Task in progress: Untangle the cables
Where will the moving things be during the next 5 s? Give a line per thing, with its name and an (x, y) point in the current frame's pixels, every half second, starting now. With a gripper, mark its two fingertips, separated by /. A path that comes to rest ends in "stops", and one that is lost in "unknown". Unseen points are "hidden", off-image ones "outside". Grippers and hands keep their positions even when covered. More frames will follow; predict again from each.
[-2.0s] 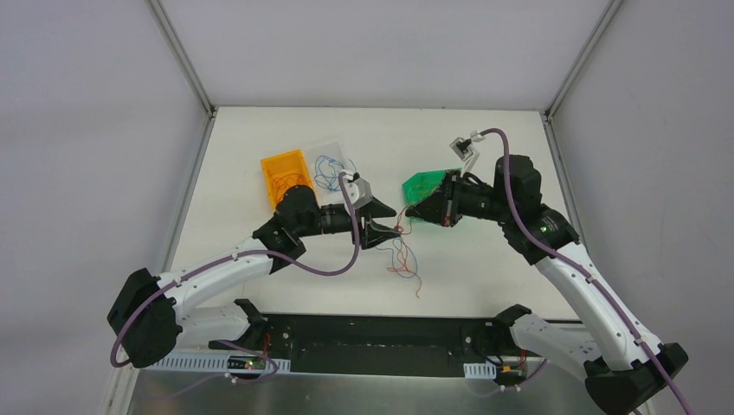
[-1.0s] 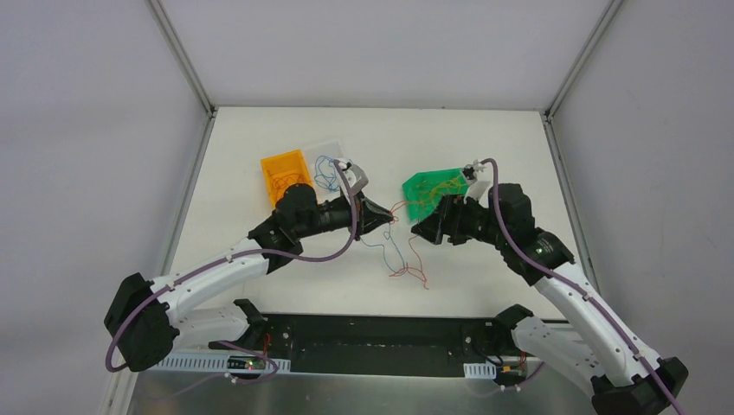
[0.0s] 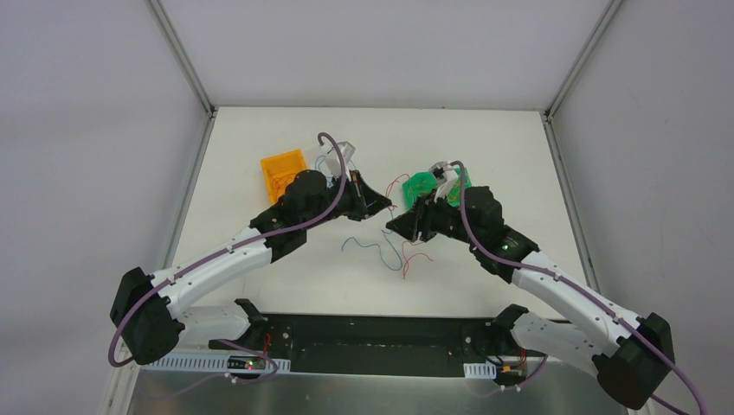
blue cable: (383, 244) (383, 244) (385, 248) (386, 251) (388, 254) (386, 252) (381, 253) (365, 255) (397, 264) stops
orange-red cable: (408, 228) (413, 232) (415, 236) (417, 240) (419, 244) (417, 243) (417, 240) (419, 225) (415, 224) (414, 226) (413, 230)
robot's left gripper: (390, 201)/(391, 201) (396, 208)/(397, 208) (403, 216)/(403, 216) (397, 213)/(411, 218) (393, 230)/(402, 249) (397, 228)/(401, 236) (400, 229)/(400, 229) (378, 214)/(378, 214) (379, 209)/(391, 222) (396, 203)/(403, 214) (408, 208)/(408, 208)
robot's right gripper: (387, 223)/(396, 219) (398, 217)/(406, 211) (400, 226)/(407, 221) (403, 226)/(403, 226) (403, 222)/(403, 222) (398, 218)/(398, 218) (396, 215)/(396, 215) (429, 206)/(429, 206) (413, 213)/(413, 213) (410, 218)/(410, 218) (407, 223)/(407, 222)

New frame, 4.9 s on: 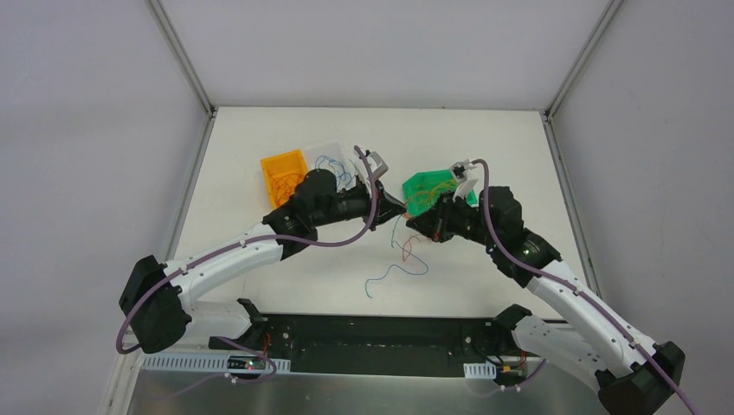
blue cable: (399, 263) (395, 265) (393, 267) (394, 267) (393, 267) (392, 266) (391, 264) (388, 257) (385, 255) (389, 257) (391, 259)
robot's left gripper: (407, 208)/(408, 208) (405, 213)/(406, 213) (407, 221)/(407, 221) (396, 215)/(401, 227) (398, 220)/(402, 229) (401, 219)/(404, 226) (404, 221)/(404, 222) (394, 218)/(394, 219) (390, 223)/(391, 223) (401, 226)/(401, 226) (407, 229)/(407, 229)
robot's right gripper: (407, 222)/(407, 222) (408, 224)/(417, 221) (403, 213)/(409, 211) (405, 210)/(405, 210) (404, 210)/(404, 210) (404, 211)/(404, 211) (405, 210)/(405, 210) (405, 234)/(416, 231) (402, 247)/(409, 245) (400, 242)/(407, 239) (404, 239)/(404, 239)

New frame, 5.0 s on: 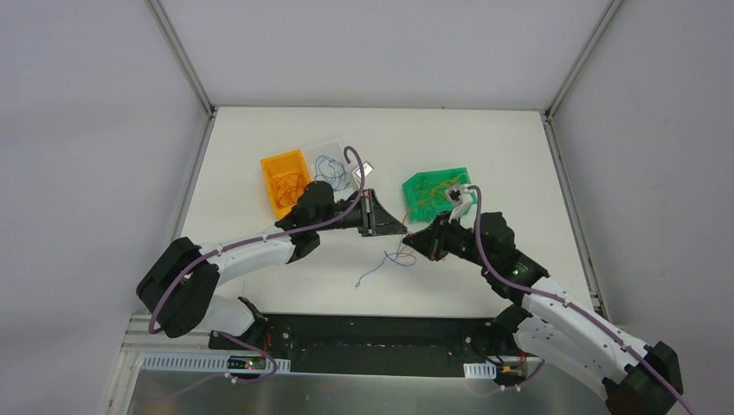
robot's left gripper: (407, 229)/(407, 229) (393, 226)/(399, 232) (389, 231)/(394, 241) (389, 222)/(392, 229) (397, 225)/(398, 228) (397, 222)/(397, 222) (389, 211)/(393, 219) (392, 200)/(397, 206) (402, 218)/(406, 223) (405, 228)/(406, 229) (402, 224)/(402, 224)

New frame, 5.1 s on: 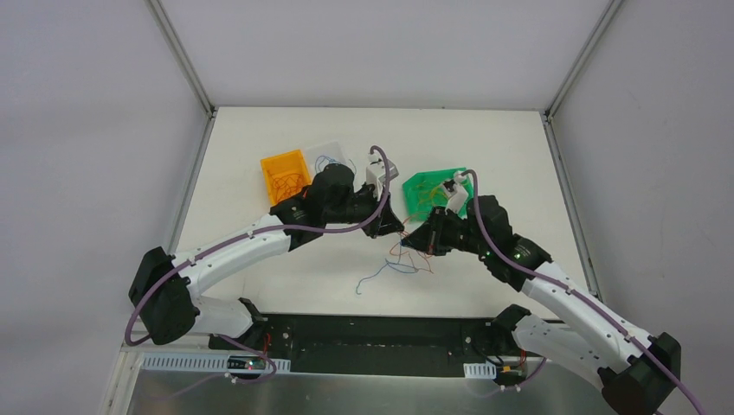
blue cable: (393, 266) (412, 271) (414, 270) (414, 269) (414, 269) (414, 270) (412, 265) (414, 262) (407, 252) stops
orange-red cable: (411, 250) (412, 236) (413, 240) (413, 242) (413, 242) (411, 242) (410, 240) (410, 234) (404, 223) stops
robot's left gripper: (402, 223)/(402, 223) (393, 214)/(393, 214) (380, 206)/(385, 209) (402, 221)/(408, 224) (407, 232)/(410, 233) (406, 231)/(406, 231) (368, 218)/(368, 218) (353, 210)/(370, 215) (376, 224)/(390, 238) (344, 201)/(371, 211) (380, 213)/(397, 225)
robot's right gripper: (402, 242)/(402, 242) (415, 235)/(415, 235) (419, 243)/(419, 243) (417, 244)/(417, 244) (416, 243)/(416, 243) (417, 243)/(417, 243) (421, 243)/(421, 243) (421, 240)/(421, 240) (407, 218)/(407, 218) (406, 215)/(406, 215) (404, 212)/(404, 212)

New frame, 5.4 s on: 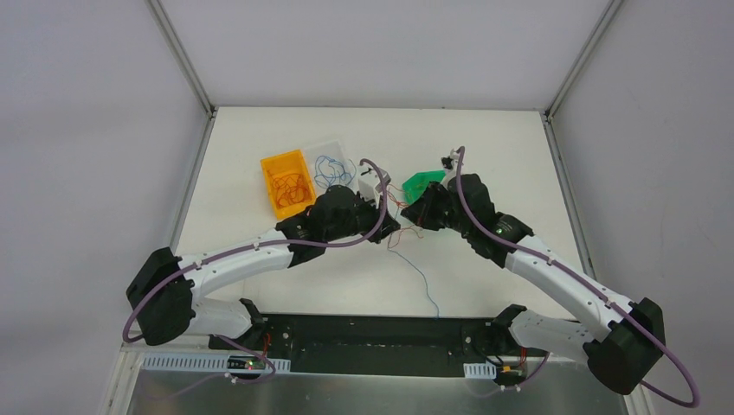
blue cable: (405, 253) (367, 236) (329, 218) (310, 207) (317, 159) (315, 127) (319, 121) (325, 135) (330, 157) (334, 172) (334, 172)
orange-red cable: (401, 220) (412, 207) (423, 195) (429, 185) (421, 201) (419, 214) (419, 214) (418, 214) (418, 214) (417, 215) (406, 217)
robot's left gripper: (400, 224)/(400, 225) (321, 194)/(321, 194) (295, 194)/(295, 194) (296, 169)/(296, 169) (310, 131)/(311, 130) (310, 91)/(310, 91) (313, 85)/(313, 85) (324, 125)/(324, 125) (334, 170)/(335, 170) (332, 153)/(332, 153) (333, 170)/(333, 170)
robot's right gripper: (403, 211)/(403, 211) (460, 202)/(460, 202) (460, 212)/(460, 212) (444, 174)/(444, 174) (433, 194)/(433, 194) (427, 208)/(427, 208) stops

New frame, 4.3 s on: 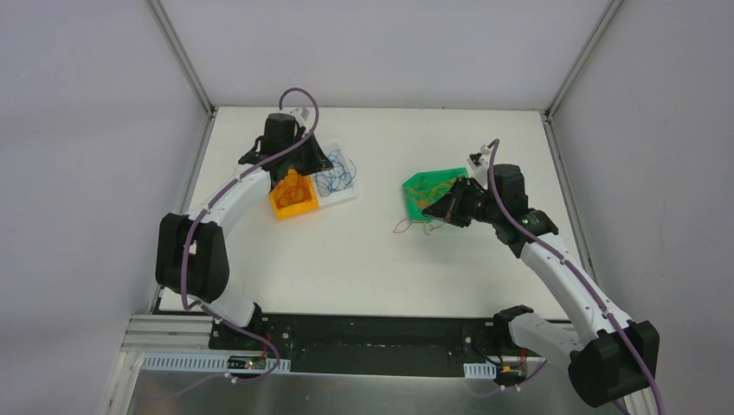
orange-red cable: (417, 214) (414, 216) (389, 219) (377, 227) (382, 233) (382, 233) (383, 233) (391, 233) (392, 232) (390, 231) (365, 227)
robot's left gripper: (333, 164)/(333, 164) (331, 163)/(331, 163) (322, 158)/(337, 157) (275, 157)/(309, 151) (303, 213)/(337, 213) (332, 229)/(364, 230) (343, 228)/(372, 221) (368, 227)/(396, 222) (379, 231)/(403, 230) (382, 231)/(386, 232) (349, 218)/(350, 218)
robot's right gripper: (424, 211)/(424, 211) (426, 213)/(426, 213) (405, 223)/(405, 223) (354, 204)/(367, 203) (396, 217)/(422, 220) (417, 218)/(442, 220) (419, 221)/(443, 222) stops

